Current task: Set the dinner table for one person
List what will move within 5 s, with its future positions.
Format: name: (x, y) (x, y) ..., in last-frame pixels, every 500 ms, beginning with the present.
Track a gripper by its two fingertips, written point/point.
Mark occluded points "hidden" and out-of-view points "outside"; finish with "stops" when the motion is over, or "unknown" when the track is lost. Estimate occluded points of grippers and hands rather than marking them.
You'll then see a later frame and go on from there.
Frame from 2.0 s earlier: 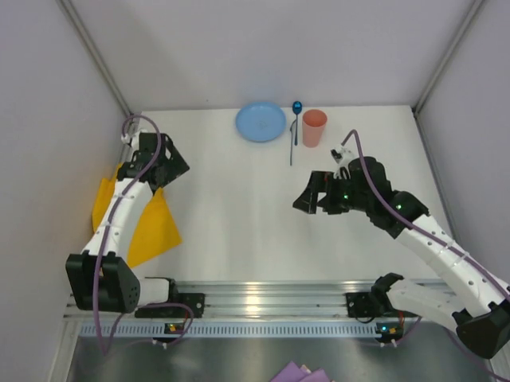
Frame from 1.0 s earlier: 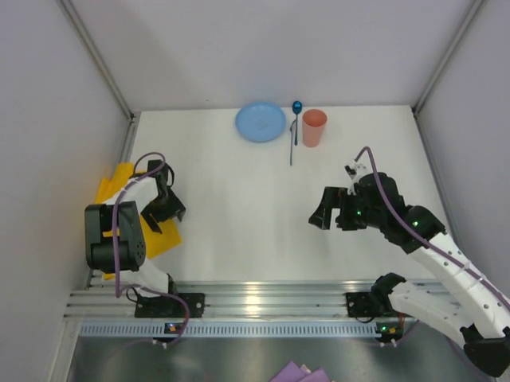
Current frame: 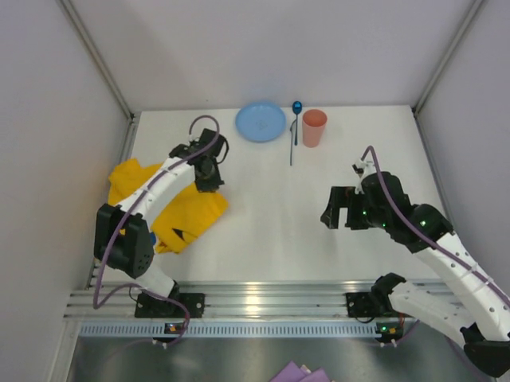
yellow placemat: (163, 205) (207, 208) (207, 208) (207, 208) (210, 211) (252, 225) (261, 231) (268, 221) (267, 215) stops
robot's left gripper: (213, 191)/(213, 191) (276, 220)/(305, 220) (189, 211)/(215, 198) (176, 222)/(202, 207) (170, 227)/(197, 214) (176, 223)/(203, 210) (191, 226)/(215, 217) (199, 213)/(223, 206) (200, 201)/(223, 194) (197, 190)/(222, 179) (198, 195)/(222, 185)
robot's right gripper: (323, 217)/(351, 216) (333, 224)/(363, 221) (293, 221)/(318, 219) (269, 220)/(289, 222) (275, 226)/(276, 226) (328, 229)/(328, 229) (338, 248)/(338, 248) (344, 234)/(344, 234) (334, 228)/(351, 232) (322, 168)/(344, 171) (307, 153)/(322, 155)

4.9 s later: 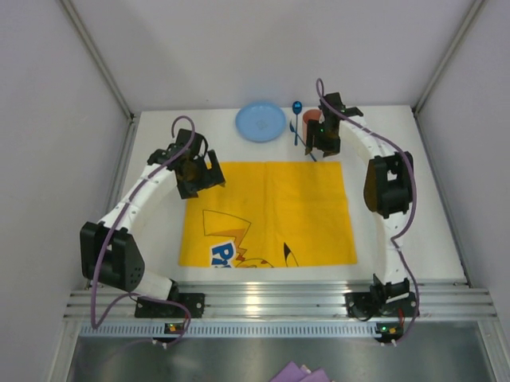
blue metal fork: (301, 139) (304, 138) (307, 137) (309, 136) (305, 121) (316, 151) (334, 212) (335, 219) stops
blue metal spoon: (296, 119) hidden hidden hidden (320, 119) stops
pink cup: (314, 128) (318, 125) (323, 122) (329, 119) (334, 119) stops
robot's left gripper: (198, 195)/(223, 185) (199, 187)/(223, 176) (197, 194)/(221, 182) (188, 201)/(213, 190) (188, 203)/(214, 192) (191, 210)/(216, 200) (197, 212)/(221, 204) (199, 215)/(223, 206) (197, 212)/(221, 203) (190, 195)/(216, 185) (189, 188)/(214, 179)
robot's right gripper: (307, 154)/(323, 155) (310, 153)/(320, 154) (311, 155)/(315, 155) (311, 154)/(311, 154) (301, 141)/(302, 141) (319, 177)/(319, 177) (335, 231)/(335, 231) (331, 236)/(351, 241) (305, 146)/(325, 149) (336, 112)/(354, 119) (335, 121)/(351, 128)

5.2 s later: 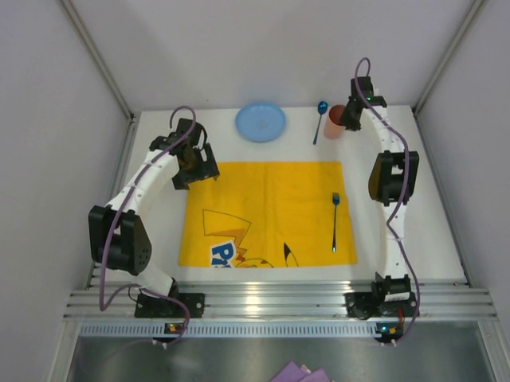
pink cup: (335, 122) (334, 126) (326, 150) (328, 174) stops
robot's left gripper: (189, 187)/(214, 179) (190, 189)/(215, 180) (191, 196)/(216, 187) (192, 193)/(217, 185) (193, 195)/(218, 187) (195, 187)/(220, 179) (190, 180)/(214, 172) (191, 174)/(214, 167) (189, 182)/(213, 174) (191, 186)/(214, 178) (185, 181)/(207, 171)
robot's right gripper: (341, 126)/(346, 128) (346, 125)/(348, 126) (333, 162)/(335, 162) (327, 172)/(345, 175) (325, 128)/(350, 132) (306, 120)/(317, 123) (313, 107)/(313, 107) (317, 119)/(317, 119) (329, 128)/(329, 128) (317, 110)/(317, 110) (316, 127)/(316, 127)

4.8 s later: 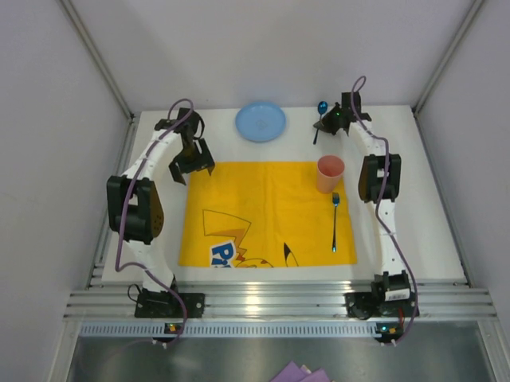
blue metal spoon: (320, 119) (330, 120) (333, 119) (334, 119) (333, 120) (317, 135) stops
robot's left gripper: (186, 183)/(209, 174) (187, 182)/(210, 173) (190, 184)/(213, 175) (191, 181)/(213, 172) (193, 181)/(214, 173) (192, 187)/(214, 179) (194, 183)/(216, 175) (197, 198)/(219, 189) (203, 208)/(223, 199) stops
robot's right gripper: (314, 127)/(314, 127) (336, 136)/(336, 136) (327, 129)/(341, 143) (328, 105)/(338, 121) (326, 105)/(335, 121) (312, 134)/(322, 149) (325, 133)/(343, 147) (357, 145)/(383, 158) (330, 220)/(344, 223) (331, 209)/(338, 210) (335, 212)/(335, 212)

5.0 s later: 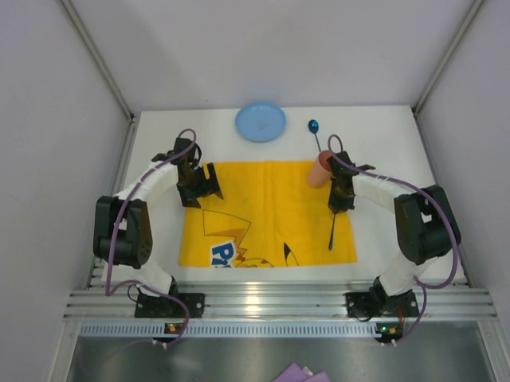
blue metal fork: (333, 220) (333, 210) (295, 176) (218, 211) (200, 218) stops
light blue plate: (261, 122) (261, 122) (261, 122) (261, 122) (261, 122) (261, 122) (260, 122) (257, 122) (255, 122) (244, 126) (244, 146)
robot's left gripper: (201, 206)/(222, 197) (203, 206)/(224, 197) (201, 204)/(222, 195) (167, 195)/(191, 183) (164, 204)/(188, 193) (178, 178)/(200, 165) (221, 129)/(236, 115) (243, 129)/(246, 126) (236, 135)/(236, 135) (216, 130)/(216, 130) (216, 159)/(216, 159)
robot's right gripper: (335, 212)/(335, 212) (335, 199)/(335, 199) (294, 164)/(295, 164) (212, 204)/(212, 204) (191, 203)/(204, 210) (203, 180)/(223, 186) (326, 125)/(348, 134) (342, 133)/(365, 146) (294, 143)/(316, 146) (296, 148)/(316, 149) (306, 133)/(327, 135)

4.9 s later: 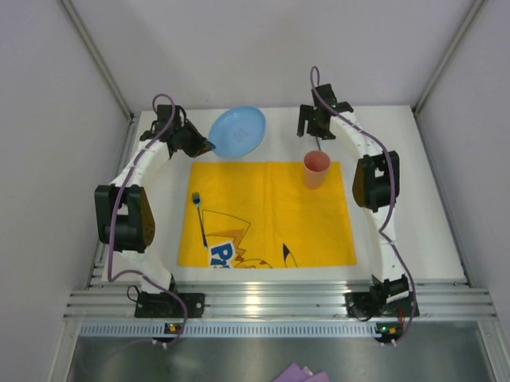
blue metal spoon: (316, 137) (316, 137) (317, 137) (320, 137) (347, 137) (355, 170) (333, 212) (324, 224) stops
light blue plate: (237, 131) (266, 186) (275, 209) stops
robot's left gripper: (214, 147)/(214, 147) (242, 194)/(242, 194) (234, 212)/(249, 207) (228, 214)/(242, 209) (229, 204)/(242, 200) (233, 201)/(247, 197) (242, 210)/(256, 207) (225, 228)/(239, 223) (210, 231)/(226, 226) (177, 219)/(207, 213) (178, 209)/(207, 207)
robot's right gripper: (301, 136)/(322, 139) (309, 144)/(328, 145) (314, 149)/(317, 148) (315, 149)/(316, 149) (349, 146)/(349, 146) (361, 167)/(361, 167) (336, 223)/(336, 223) (326, 231)/(326, 231) (320, 226)/(335, 226) (338, 227)/(349, 231) (345, 234)/(360, 240)

